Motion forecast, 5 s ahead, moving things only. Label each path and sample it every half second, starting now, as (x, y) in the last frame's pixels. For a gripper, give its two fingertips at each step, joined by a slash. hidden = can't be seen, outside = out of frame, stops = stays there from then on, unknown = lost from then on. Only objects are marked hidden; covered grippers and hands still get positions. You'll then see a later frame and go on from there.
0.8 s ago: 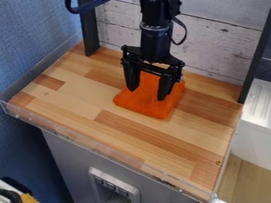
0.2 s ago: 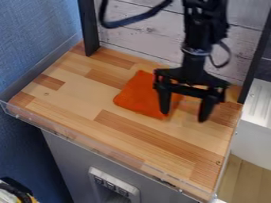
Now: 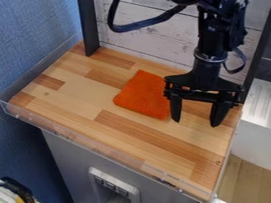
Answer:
black robot gripper: (177, 122)/(214, 126) (185, 131)/(222, 130) (182, 143)/(220, 140) (179, 150)/(217, 146) (180, 154)/(218, 151) (183, 155)/(221, 152) (183, 153)/(221, 149) (183, 152)/(219, 147) (182, 154)/(217, 150) (178, 157)/(213, 154) (178, 157)/(214, 155)

